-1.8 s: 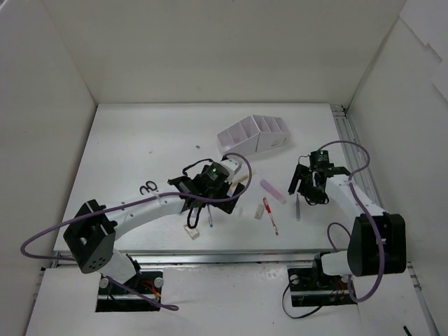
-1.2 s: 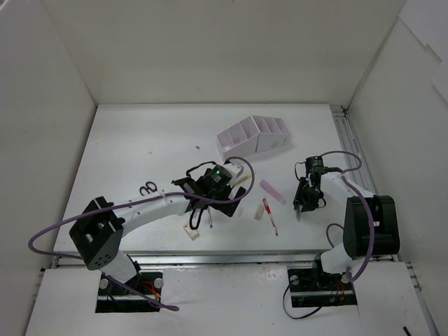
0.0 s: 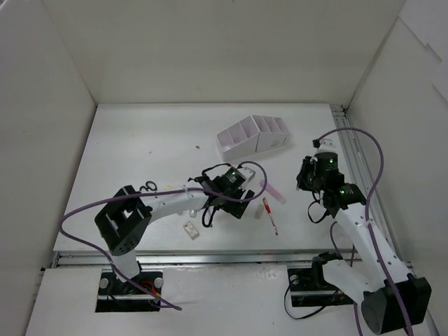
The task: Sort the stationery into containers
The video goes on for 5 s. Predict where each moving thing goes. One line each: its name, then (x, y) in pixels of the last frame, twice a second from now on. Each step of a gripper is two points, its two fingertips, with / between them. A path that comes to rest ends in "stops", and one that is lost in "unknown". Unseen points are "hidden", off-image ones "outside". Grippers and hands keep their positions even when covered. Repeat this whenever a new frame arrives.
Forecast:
slim purple highlighter: (300, 178) (300, 182) (300, 183) (289, 171) (269, 153) (254, 161) (245, 170) (237, 173) (235, 173) (234, 173) (231, 175)
robot's left gripper: (226, 204)/(242, 214) (232, 211)/(241, 216) (235, 210)/(242, 214) (228, 216)/(229, 217) (215, 190)/(217, 190) (219, 194)/(220, 195) stops
robot's right gripper: (298, 178)/(301, 178) (299, 182)/(302, 182) (299, 183)/(301, 183) (295, 180)/(297, 180) (266, 153)/(267, 151) (249, 160)/(248, 157) (246, 169)/(245, 166) (237, 175)/(236, 173) (239, 172)/(237, 170) (237, 174)/(235, 172) (234, 176)/(232, 174)

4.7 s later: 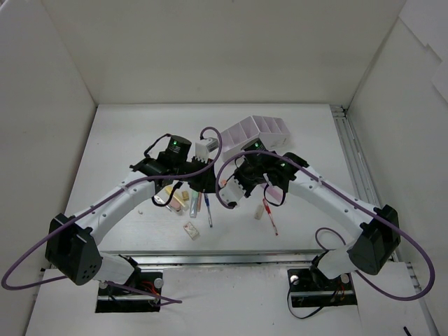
slim purple highlighter: (234, 173) (230, 176) (231, 172) (236, 171) (236, 174) (233, 176) (231, 176) (230, 175) (230, 176) (231, 180) (232, 186)

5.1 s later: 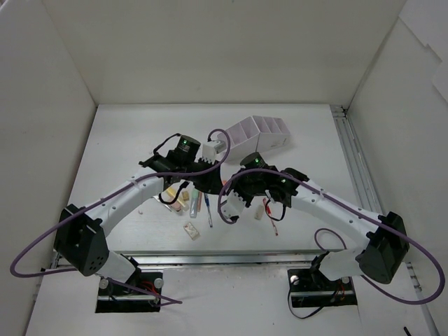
slim purple highlighter: (232, 188) (237, 191) (236, 190) (228, 175) (237, 117) (244, 108) (248, 123) (249, 131) stops
small translucent pen cap: hidden hidden hidden (220, 179) (232, 110) (241, 99) (246, 117) (248, 126) stops
robot's left gripper: (223, 192)/(225, 192) (231, 191)/(232, 191) (231, 188)/(234, 189) (200, 139)/(221, 151) (147, 165)/(173, 163) (139, 171)/(165, 166) (139, 176)/(166, 170) (139, 176)/(165, 171) (140, 180)/(166, 175) (142, 184)/(168, 179) (137, 184)/(163, 179)
robot's right gripper: (233, 180)/(231, 178) (240, 181)/(238, 179) (240, 182)/(238, 180) (232, 179)/(230, 176) (234, 116)/(236, 114) (243, 110)/(245, 109) (248, 125)/(251, 123) (243, 128)/(256, 120) (239, 146)/(261, 140) (243, 161)/(266, 168) (234, 163)/(257, 170)

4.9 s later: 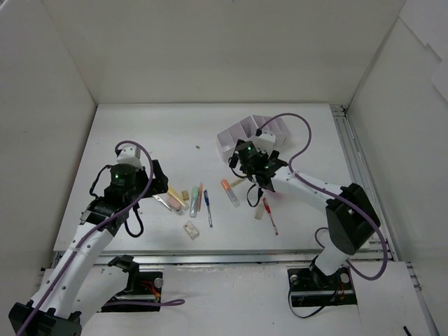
slim yellow highlighter: (243, 179) (243, 179) (245, 180) hidden hidden hidden (246, 129) stops
robot's left gripper: (140, 183)/(166, 178) (134, 185)/(160, 179) (133, 185)/(160, 179) (137, 186)/(163, 180) (146, 181)/(171, 176) (150, 171)/(176, 169) (156, 170)/(181, 169) (176, 168)/(200, 171) (190, 177)/(208, 180) (197, 183)/(207, 185) (201, 184)/(203, 184)
robot's right gripper: (237, 160)/(261, 167) (235, 171)/(255, 178) (247, 176)/(251, 178) (246, 174)/(248, 175) (235, 131)/(237, 131) (241, 112)/(243, 111) (240, 124)/(247, 120) (242, 116)/(267, 106) (263, 138)/(291, 135) (276, 146)/(305, 146) (280, 147)/(309, 149)

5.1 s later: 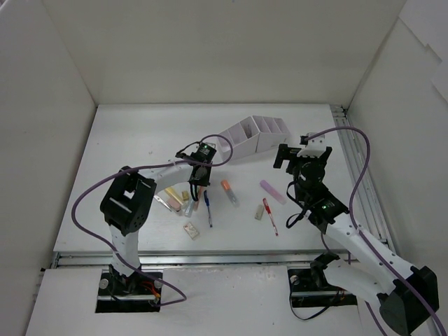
slim peach highlighter: (198, 197) (215, 159) (233, 121) (247, 119) (246, 128) (246, 132) (246, 132) (246, 132) (246, 132) (246, 132) hidden
thick orange-capped highlighter: (230, 193) (230, 193) (230, 193) (230, 193) (230, 193) (230, 193) (230, 193) (230, 193) (230, 193) (230, 191) (227, 149)
robot's left gripper: (201, 184)/(203, 184) (212, 153)/(214, 153) (232, 87)/(234, 87) (247, 99)/(249, 99) (243, 110)/(248, 110) (230, 112)/(250, 116) (168, 153)/(193, 150) (152, 184)/(177, 180) (146, 188)/(172, 183) (143, 188)/(169, 183) (141, 188)/(167, 182)
robot's right gripper: (281, 147)/(310, 149) (284, 146)/(313, 148) (290, 150)/(319, 155) (298, 153)/(327, 159) (296, 154)/(325, 160) (290, 158)/(319, 162) (269, 164)/(296, 161) (235, 179)/(257, 171) (221, 189)/(235, 181) (225, 189)/(230, 187) (223, 148)/(228, 145)

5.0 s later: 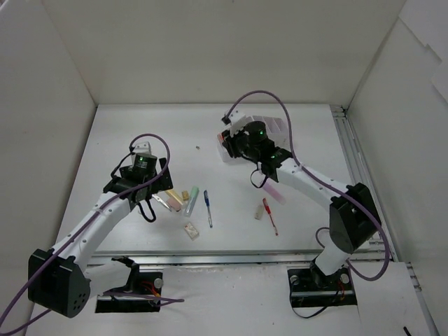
thick orange-capped highlighter: (227, 147) (232, 126) (232, 129) (234, 134) stops
thick yellow highlighter: (174, 195) (174, 195) (174, 195) (174, 195) (174, 195) (174, 195) (175, 192) (183, 165) (214, 118) (232, 120) (236, 133)
robot's left gripper: (140, 188)/(166, 182) (140, 182)/(166, 175) (141, 181)/(166, 174) (145, 182)/(169, 174) (154, 187)/(174, 175) (161, 195)/(175, 185) (168, 188)/(171, 186) (175, 154)/(179, 153) (214, 98)/(219, 98) (234, 109)/(238, 110) (236, 119)/(240, 119)
robot's right gripper: (224, 142)/(229, 139) (227, 126)/(230, 122) (228, 127)/(231, 124) (226, 135)/(236, 125) (229, 133)/(251, 118) (254, 146)/(280, 139) (258, 150)/(284, 143) (263, 151)/(291, 144) (271, 148)/(299, 144) (274, 149)/(303, 145) (271, 152)/(299, 148)

